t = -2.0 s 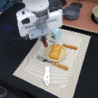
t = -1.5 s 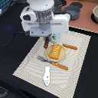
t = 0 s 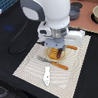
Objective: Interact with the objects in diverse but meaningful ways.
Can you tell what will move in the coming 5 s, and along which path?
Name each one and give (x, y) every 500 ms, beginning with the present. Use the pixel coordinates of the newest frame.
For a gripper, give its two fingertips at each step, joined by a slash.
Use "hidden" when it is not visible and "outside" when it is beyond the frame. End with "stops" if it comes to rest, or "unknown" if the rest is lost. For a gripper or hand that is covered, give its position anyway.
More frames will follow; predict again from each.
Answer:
gripper: (59, 47)/(62, 47) (59, 48)/(61, 48) (59, 47)/(62, 47) (61, 47)/(63, 47) (58, 46)/(69, 47) (56, 43)/(71, 45) (49, 38)/(63, 40) (45, 37)/(59, 40) (45, 39)/(59, 40) (48, 37)/(61, 34) (49, 31)/(60, 26)

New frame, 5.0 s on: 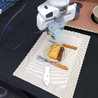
light blue milk carton: (56, 33) (56, 33) (56, 33) (56, 33) (56, 33) (56, 33) (56, 33) (56, 33) (56, 32) (56, 29) (54, 27)
gripper: (49, 31)/(60, 26) (51, 24)/(58, 16) (54, 22)/(58, 13) (58, 21)/(58, 12) (62, 20)/(54, 13) (62, 22)/(53, 15) (61, 27)/(51, 20) (60, 32)/(51, 25) (58, 33)/(52, 30) (61, 29)/(54, 26) (58, 25)/(51, 21)

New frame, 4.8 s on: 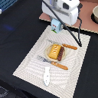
light blue milk carton: (56, 26) (50, 28) (42, 34) (36, 40) (34, 42) (33, 44) (33, 44) (33, 45) stops
gripper: (60, 25)/(53, 22) (54, 29)/(47, 24) (45, 36)/(39, 31) (38, 41)/(33, 35) (35, 44)/(31, 38) (35, 45)/(31, 40) (35, 46)/(30, 40) (36, 47)/(29, 38) (35, 41)/(28, 32) (32, 28)/(28, 19) (30, 24)/(33, 14)

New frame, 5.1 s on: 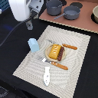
white and blue toy fish: (47, 76) (47, 76) (47, 76) (47, 76) (47, 76) (47, 76) (47, 76) (47, 76) (47, 76) (48, 77) (49, 78)
gripper: (29, 23)/(34, 14) (29, 29)/(37, 18) (27, 42)/(37, 29) (25, 48)/(41, 38) (27, 51)/(46, 46) (32, 56)/(49, 59) (30, 61)/(46, 65) (32, 64)/(46, 69) (40, 67)/(54, 72) (46, 69)/(56, 73) (50, 69)/(52, 70)

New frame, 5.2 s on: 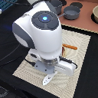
white and blue toy fish: (49, 78) (49, 78) (49, 78) (49, 78) (49, 78) (49, 78) (49, 79) (56, 73) (70, 53) (85, 31) (92, 17)
gripper: (51, 69)/(52, 69) (55, 69)/(55, 70) (50, 66)/(63, 71) (47, 67)/(63, 73) (44, 70)/(57, 76) (46, 71)/(55, 76) (48, 73)/(52, 75) (55, 68)/(59, 70) (69, 47)/(74, 49) (84, 22)/(89, 23) (90, 11)/(95, 9)

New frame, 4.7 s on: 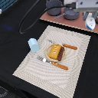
white and blue toy fish: (90, 21) (94, 15) (87, 20) (76, 25) (70, 30) (67, 36) (67, 37) stops
gripper: (87, 15)/(93, 15) (91, 10)/(95, 8) (81, 16)/(83, 14) (71, 24)/(72, 22) (66, 29)/(67, 27) (63, 35)/(64, 33) (66, 36)/(67, 31) (71, 27)/(72, 18) (72, 11)/(73, 3) outside outside

